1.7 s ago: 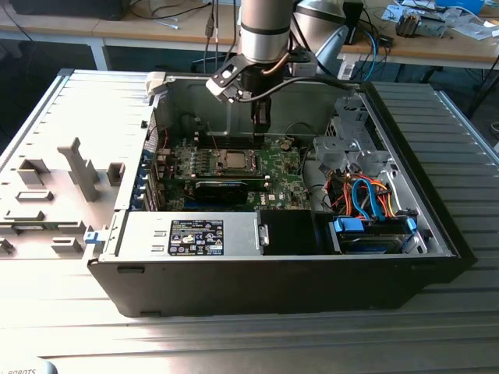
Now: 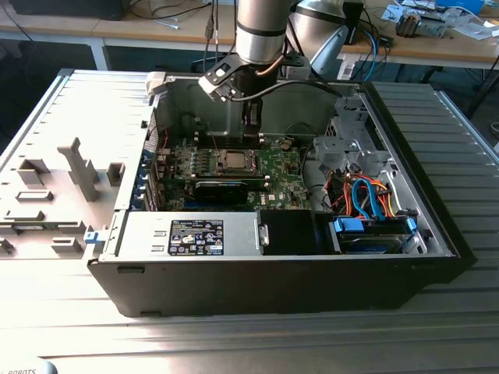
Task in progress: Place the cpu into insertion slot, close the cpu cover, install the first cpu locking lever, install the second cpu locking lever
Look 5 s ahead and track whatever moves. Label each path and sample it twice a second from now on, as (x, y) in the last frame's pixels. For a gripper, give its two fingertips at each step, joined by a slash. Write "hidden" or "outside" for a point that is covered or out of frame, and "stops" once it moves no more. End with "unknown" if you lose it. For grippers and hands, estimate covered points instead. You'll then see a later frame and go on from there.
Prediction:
gripper: (247, 143)/(247, 143) (244, 143)/(244, 143) (240, 144)/(240, 144) (238, 145)/(238, 145) (235, 147)/(235, 147) (233, 148)/(233, 148) (232, 149)/(232, 149) (231, 151)/(231, 150) stops

